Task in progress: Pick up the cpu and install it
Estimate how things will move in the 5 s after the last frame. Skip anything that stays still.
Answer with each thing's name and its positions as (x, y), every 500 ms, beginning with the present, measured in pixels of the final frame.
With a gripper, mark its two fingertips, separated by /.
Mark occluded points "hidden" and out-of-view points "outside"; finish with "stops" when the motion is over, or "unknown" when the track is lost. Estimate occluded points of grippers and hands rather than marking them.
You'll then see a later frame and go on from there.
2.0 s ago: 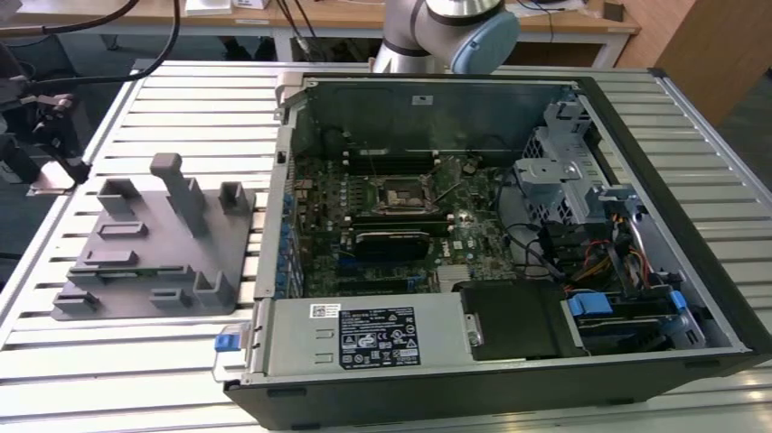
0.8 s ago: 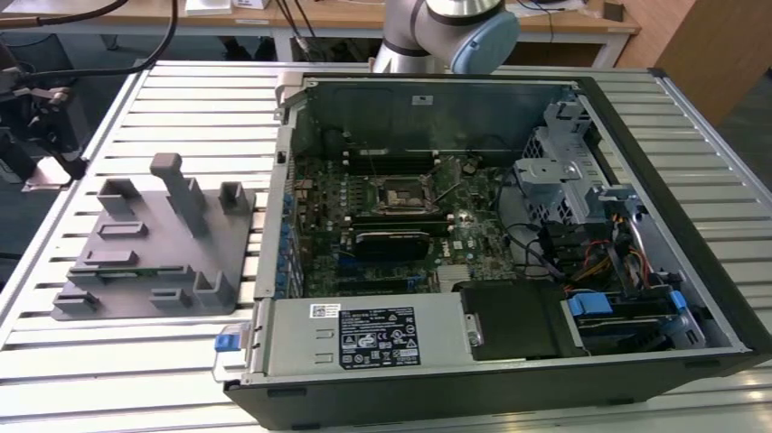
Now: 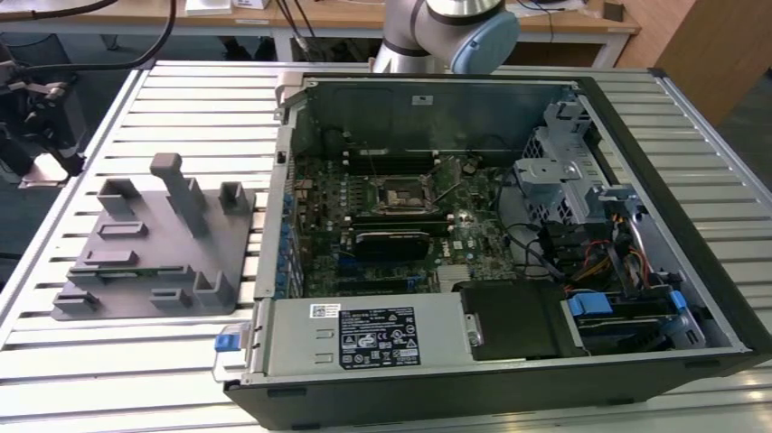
silver square CPU: (45, 171) (42, 168) (39, 166) (37, 164) (34, 161) (30, 158) (27, 154) (25, 151) (22, 147) (18, 143) (14, 138)
gripper: (85, 179)/(44, 180) (83, 177)/(42, 178) (81, 175)/(40, 175) (80, 172)/(37, 173) (78, 170)/(36, 171) (75, 167)/(32, 167) (73, 164)/(30, 165) (71, 161)/(28, 162) (69, 158)/(25, 159) (66, 155)/(22, 156) (63, 150)/(18, 151)

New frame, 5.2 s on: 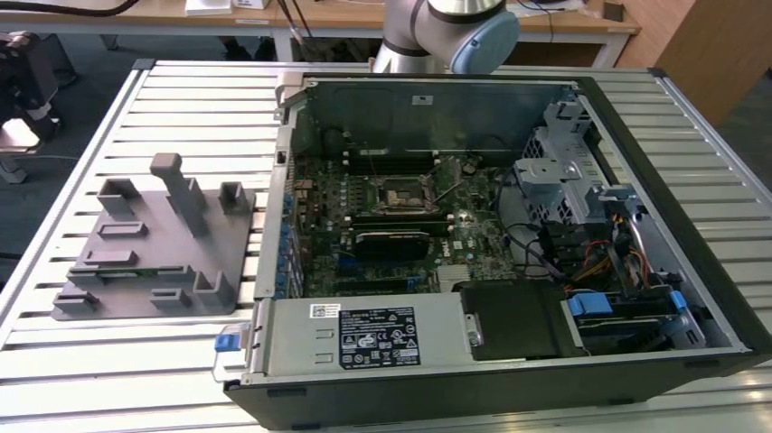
silver square CPU: (12, 136) (9, 130) (6, 124) (3, 118) (0, 113) (0, 111) (1, 110) (4, 109) (6, 108) (8, 108) (12, 107)
gripper: (61, 148)/(16, 149) (57, 143)/(11, 143) (51, 135)/(4, 135) (46, 129)/outside (41, 123)/outside (39, 120)/outside (40, 120)/outside (44, 120)/outside (48, 120)/outside (54, 120)/(6, 120) (59, 120)/(11, 120)

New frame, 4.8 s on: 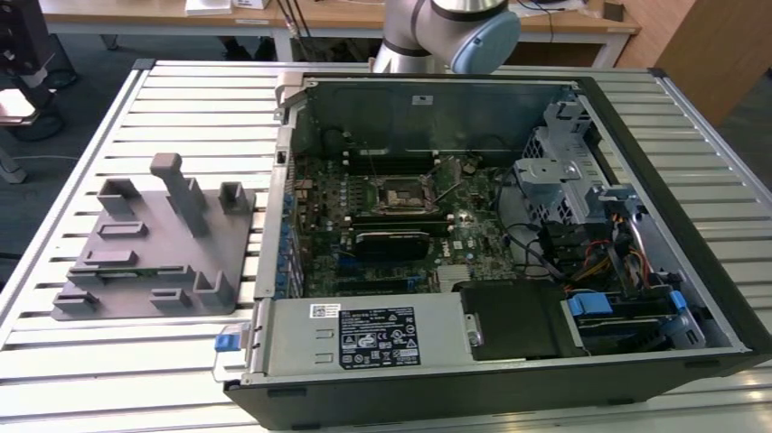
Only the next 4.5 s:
silver square CPU: (10, 107) (16, 107) (21, 107) (27, 107) (34, 107) (41, 107) (49, 107) (56, 107) (64, 107) (69, 107)
gripper: (57, 120)/(9, 120) (62, 120)/(14, 120) (68, 120)/(20, 120) (75, 120)/(27, 120) (81, 120)/(34, 120) (88, 120)/(41, 120) (95, 120)/(47, 120) (102, 120)/(55, 120) (109, 120)/(62, 120) (117, 120)/(69, 120)

